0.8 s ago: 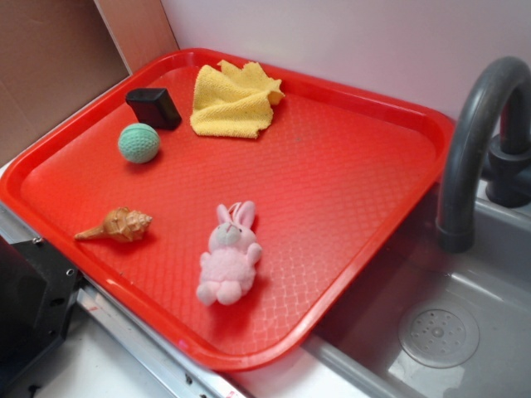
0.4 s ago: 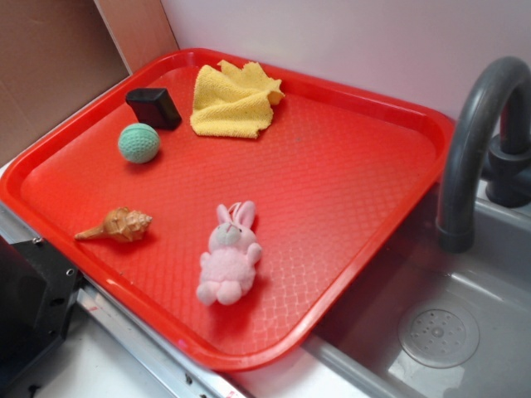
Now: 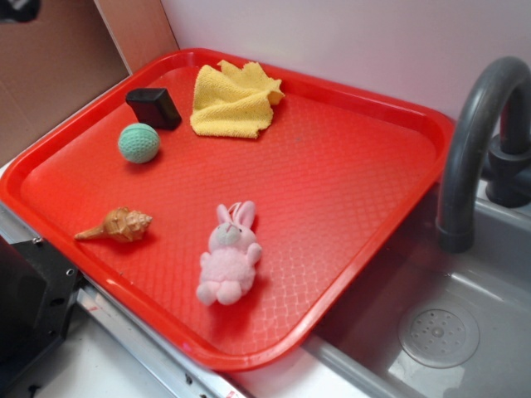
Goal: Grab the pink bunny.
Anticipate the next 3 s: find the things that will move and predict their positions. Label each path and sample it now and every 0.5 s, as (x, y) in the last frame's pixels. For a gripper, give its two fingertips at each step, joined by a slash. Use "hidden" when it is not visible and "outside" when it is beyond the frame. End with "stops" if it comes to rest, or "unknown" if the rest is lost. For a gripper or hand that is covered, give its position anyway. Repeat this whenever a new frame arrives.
pink plush bunny: (230, 255) (230, 255) (230, 255) (229, 255) (229, 255) (218, 248) (175, 187)
robot's right gripper: outside/(12, 6) (55, 82)/(125, 65) (150, 154)/(216, 143) (197, 217)/(266, 222) (214, 270)/(283, 282) (217, 281)/(271, 290) (174, 196)/(219, 196)

